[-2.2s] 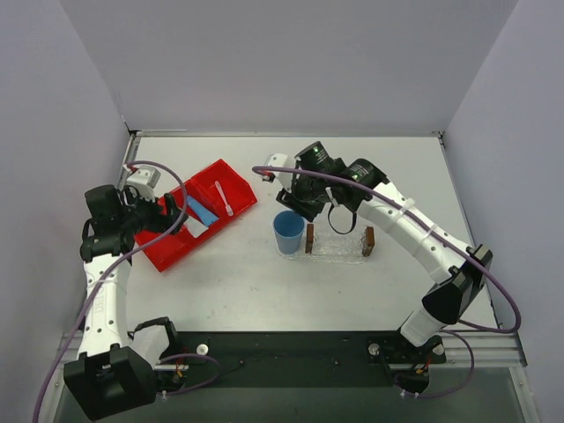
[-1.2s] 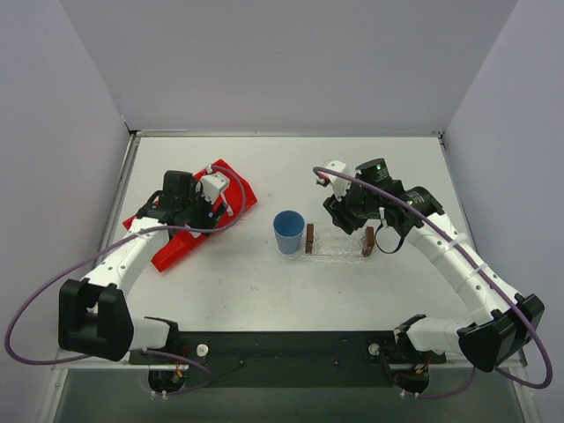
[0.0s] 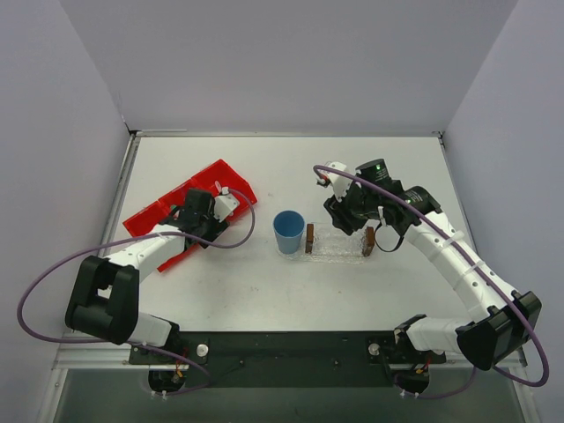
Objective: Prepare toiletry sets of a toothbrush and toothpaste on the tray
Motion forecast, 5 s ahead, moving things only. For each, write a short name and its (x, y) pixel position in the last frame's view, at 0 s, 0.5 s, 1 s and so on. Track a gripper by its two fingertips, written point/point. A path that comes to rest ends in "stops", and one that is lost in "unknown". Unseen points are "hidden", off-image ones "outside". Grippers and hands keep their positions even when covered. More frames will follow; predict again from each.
robot's left gripper: (191, 220)/(206, 235) (193, 221)/(203, 232) (192, 220)/(203, 231) (190, 222)/(201, 233) (194, 226)/(197, 229) (195, 226)/(195, 226) (191, 213)/(191, 213) (186, 197)/(186, 197) (185, 199)/(185, 199) (180, 197)/(184, 199) (187, 202)/(187, 202)

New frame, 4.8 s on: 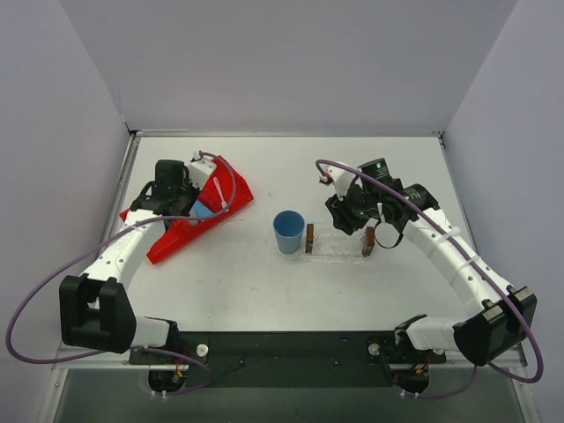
white toothpaste tube with green cap: (185, 216) (182, 214) (200, 177) (248, 184) (261, 190) (264, 190) (263, 181) (261, 156) (257, 147) (256, 149) (260, 157)
robot's left gripper: (183, 200)/(187, 203) (184, 203)/(184, 203) (191, 168)/(191, 168) (232, 172)/(232, 172) (244, 176)/(244, 176) (246, 180)/(246, 180) (240, 163)/(247, 186) (258, 152)/(263, 171) (272, 153)/(273, 170) (275, 163)/(275, 166) (276, 169)/(276, 171)
robot's right gripper: (335, 225)/(343, 216) (335, 225)/(343, 216) (326, 220)/(338, 204) (304, 209)/(314, 183) (284, 231)/(287, 201) (278, 218)/(279, 209) (280, 211)/(282, 201) (274, 189)/(277, 180) (264, 186)/(267, 178) (263, 186)/(266, 178) (270, 199)/(276, 184)

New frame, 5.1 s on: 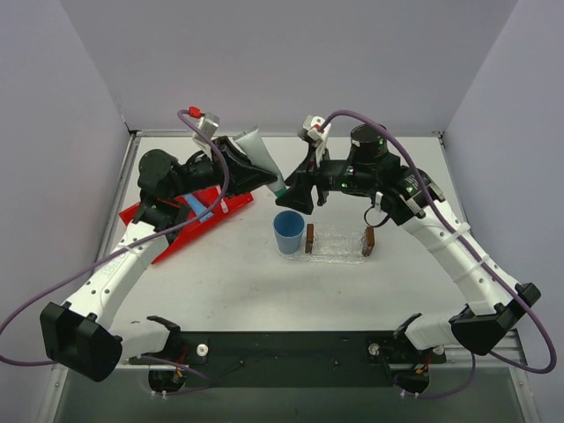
white toothpaste tube with green cap: (262, 160) (277, 191) (282, 204) (284, 205) (293, 199) (322, 194) (342, 207) (356, 214) (360, 218) stops
robot's left gripper: (276, 172)/(276, 174) (286, 202)/(286, 205) (288, 214)/(288, 217) (289, 214)/(290, 218) (283, 197)/(287, 220) (254, 181)/(265, 203) (237, 172)/(253, 189) (225, 171)/(243, 184) (219, 170)/(237, 182) stops
robot's right gripper: (276, 200)/(284, 183) (289, 191)/(301, 165) (280, 196)/(289, 171) (277, 194)/(278, 190) (283, 188)/(285, 184) (321, 183)/(324, 180) (340, 197)/(344, 195) (356, 203)/(360, 202) (361, 209)/(365, 207) stops

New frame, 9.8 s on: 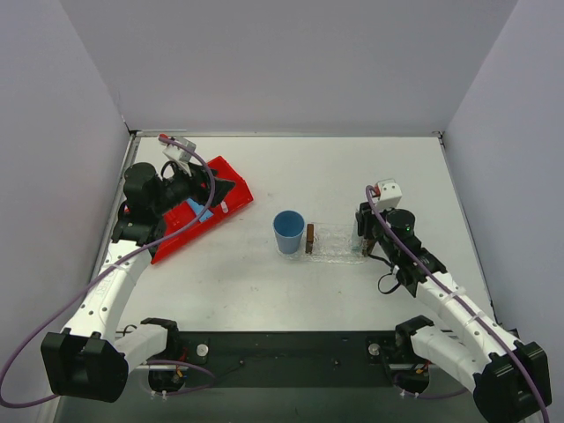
robot's left gripper: (217, 171)/(234, 181) (217, 171)/(235, 182) (212, 172)/(231, 181) (193, 190)/(214, 193) (181, 202)/(202, 201) (183, 208)/(203, 204) (184, 214)/(202, 207) (185, 213)/(202, 207) (191, 211)/(201, 207) (193, 210)/(199, 208) (193, 206)/(197, 204)
robot's right gripper: (358, 213)/(369, 211) (359, 205)/(375, 201) (361, 201)/(378, 196) (367, 198)/(389, 192) stops

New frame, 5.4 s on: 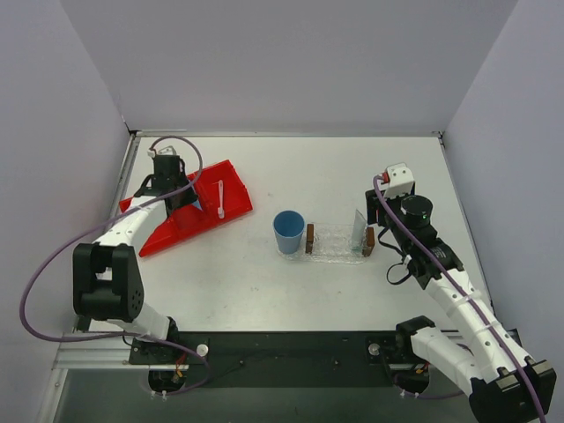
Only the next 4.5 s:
blue toothpaste tube: (191, 196) (203, 186) (239, 189) (271, 215) (274, 231) (275, 233) (275, 225) (277, 205) (286, 156) (281, 152)
robot's left gripper: (189, 198)/(192, 197) (197, 188)/(199, 187) (232, 186)/(234, 187) (262, 219)/(263, 221) (267, 229)/(268, 231) (269, 233)/(269, 235) (269, 229)/(270, 234) (243, 177)/(250, 187) (252, 159)/(264, 171) (263, 151)/(277, 160)
robot's right gripper: (369, 199)/(390, 194) (353, 191)/(374, 179) (318, 211)/(333, 185) (308, 236)/(314, 198) (299, 243)/(300, 208) (294, 238)/(293, 217) (293, 236)/(292, 224) (297, 214)/(301, 203) (302, 177)/(310, 168) (295, 181)/(303, 172)

